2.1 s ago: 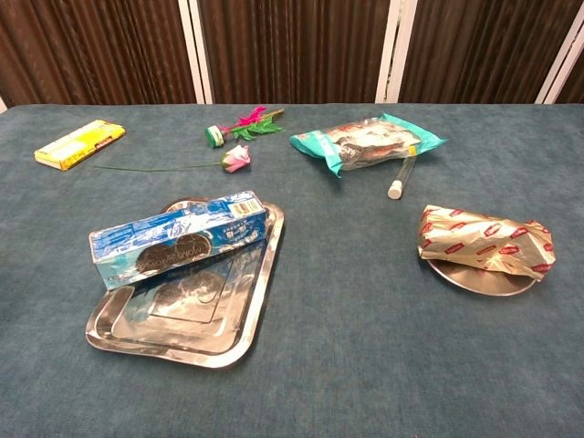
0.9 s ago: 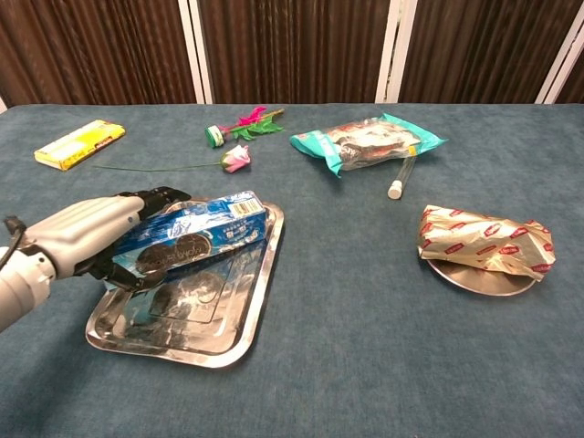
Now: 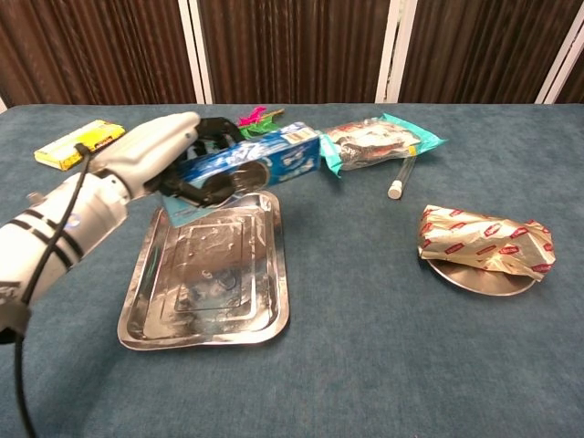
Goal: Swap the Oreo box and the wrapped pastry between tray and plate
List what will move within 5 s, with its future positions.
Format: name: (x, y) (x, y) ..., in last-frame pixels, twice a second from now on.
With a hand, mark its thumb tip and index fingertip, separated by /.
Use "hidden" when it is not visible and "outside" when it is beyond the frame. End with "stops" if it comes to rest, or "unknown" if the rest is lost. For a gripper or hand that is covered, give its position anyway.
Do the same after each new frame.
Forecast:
blue Oreo box: (241, 173) (325, 155) (387, 187) (389, 195) stops
gold foil wrapped pastry: (485, 242) (485, 242) (485, 242) (485, 242) (485, 242) (485, 242) (485, 242) (485, 242) (489, 240) (480, 250) (453, 281)
left robot hand: (231, 189)/(243, 141) (322, 166)/(327, 128) (385, 196)/(392, 158) (374, 181)/(395, 121) (346, 182)/(371, 110) (158, 201)/(188, 111) (75, 198)/(104, 103) (65, 194)/(92, 103) (55, 195)/(83, 106) (50, 192)/(77, 103) (43, 187)/(69, 97)
right robot hand: outside outside outside outside outside outside (527, 263)/(494, 194) (501, 269)/(481, 215) (500, 258)/(499, 219) (496, 270)/(492, 228) (479, 300)/(457, 237)

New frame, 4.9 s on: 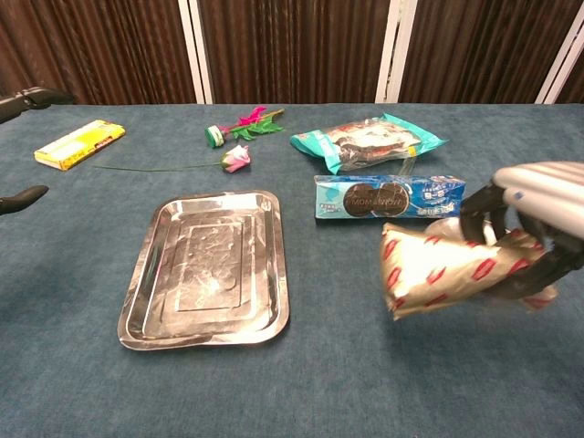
blue Oreo box: (390, 196) (390, 196) (390, 196) (390, 196) (392, 197) (412, 193) (467, 190) (495, 227) (484, 236) stops
gold foil wrapped pastry: (464, 269) (413, 326) stops
left robot hand: (47, 188)/(74, 99) (26, 183)/(50, 93) (30, 179)/(56, 89) (20, 174)/(43, 88) (16, 171)/(38, 88) (18, 172)/(40, 86) (30, 189)/(58, 97) (51, 230)/(93, 130) (72, 270)/(130, 158) (239, 340)/(303, 216) (381, 363)/(426, 254)
right robot hand: (485, 292)/(474, 243) (455, 330)/(391, 216) (537, 235)/(462, 115) (428, 203)/(388, 124) (381, 213)/(361, 160) (391, 205)/(391, 169) (447, 205)/(444, 164) (482, 237)/(480, 194) outside outside outside

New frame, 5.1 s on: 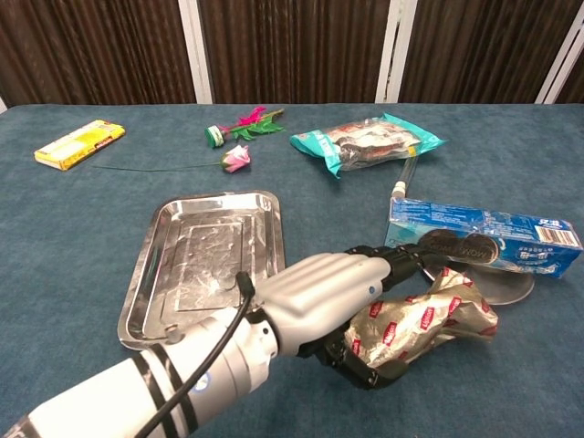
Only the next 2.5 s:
gold foil wrapped pastry: (413, 326) (427, 317) (352, 270) (205, 231) (182, 248) (182, 248)
left robot hand: (406, 365)/(446, 260) (417, 348)/(440, 265) (343, 289)/(356, 231) (201, 238)/(218, 178) (179, 243)/(208, 161) outside

